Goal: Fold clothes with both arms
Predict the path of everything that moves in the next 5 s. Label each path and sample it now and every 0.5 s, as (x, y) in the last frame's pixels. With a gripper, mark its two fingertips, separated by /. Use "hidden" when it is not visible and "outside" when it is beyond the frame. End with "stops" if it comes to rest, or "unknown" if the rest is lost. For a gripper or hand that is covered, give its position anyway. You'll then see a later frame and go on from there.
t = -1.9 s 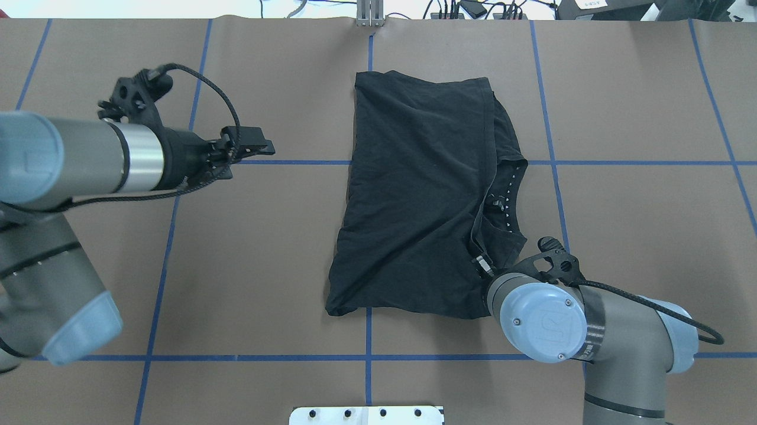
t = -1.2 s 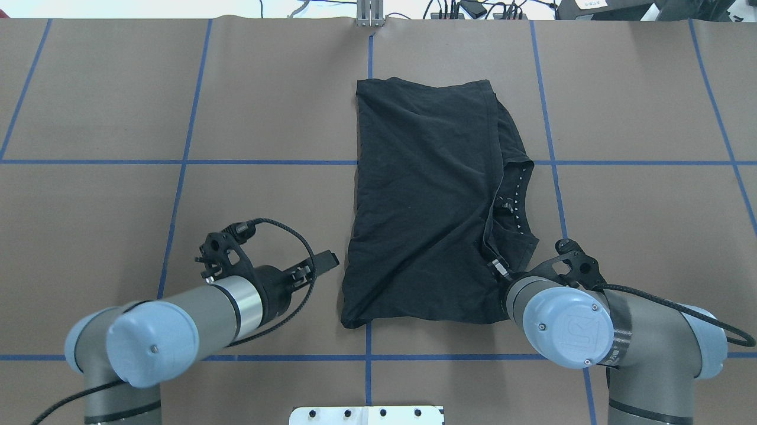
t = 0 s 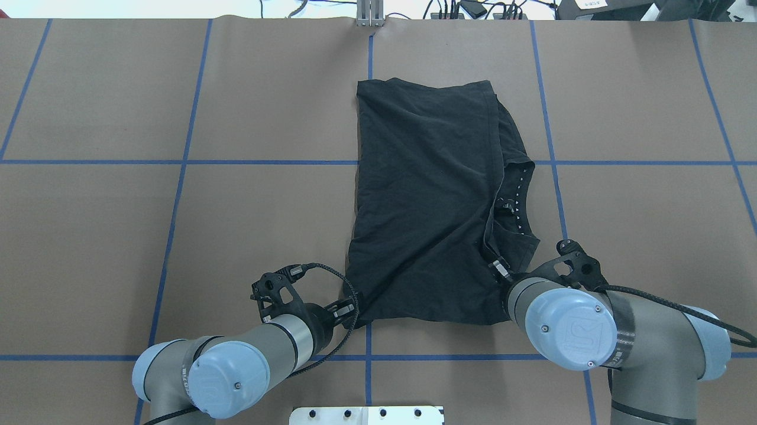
black t-shirt: (435, 202) (435, 202) (435, 202) (434, 203) (435, 211) (441, 224) (446, 216) (446, 180) (443, 171) (440, 162) (439, 160)
robot's left gripper: (333, 310)/(361, 297) (338, 316)/(360, 307) (350, 314)/(352, 313) (349, 310)/(350, 310) (338, 310)/(339, 309) (345, 319)/(346, 318) (350, 273)/(350, 272) (356, 186)/(357, 185) (357, 137)/(358, 136) (355, 97)/(358, 95) (343, 85)/(370, 60)
robot's right gripper: (506, 285)/(507, 287) (506, 285)/(507, 286) (506, 285)/(507, 286) (505, 285)/(506, 286) (500, 290)/(502, 292) (515, 303)/(517, 305) (527, 285)/(528, 287) (515, 208)/(516, 210) (514, 151)/(516, 152) (496, 109)/(500, 112) (472, 61)/(501, 87)

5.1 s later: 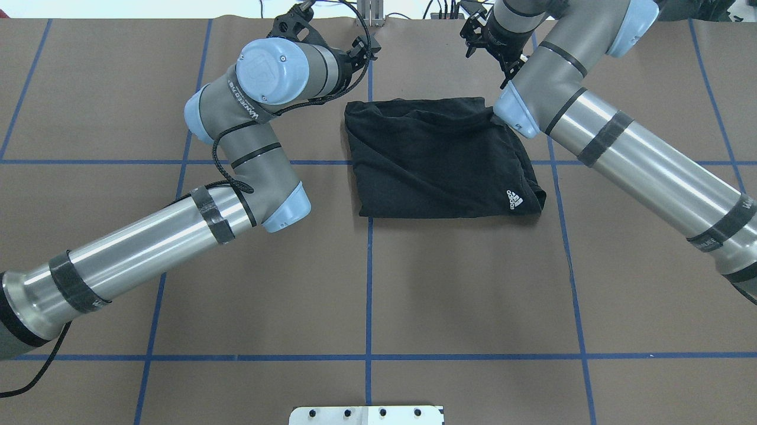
robot's left gripper: (341, 85)/(371, 58) (301, 99)/(338, 78) (166, 114)/(209, 120) (19, 77)/(61, 101) outside outside outside outside outside outside outside
robot's right gripper: (472, 59)/(502, 86) (496, 76)/(531, 103) (609, 93)/(653, 106) (731, 109)/outside outside outside outside outside outside outside outside

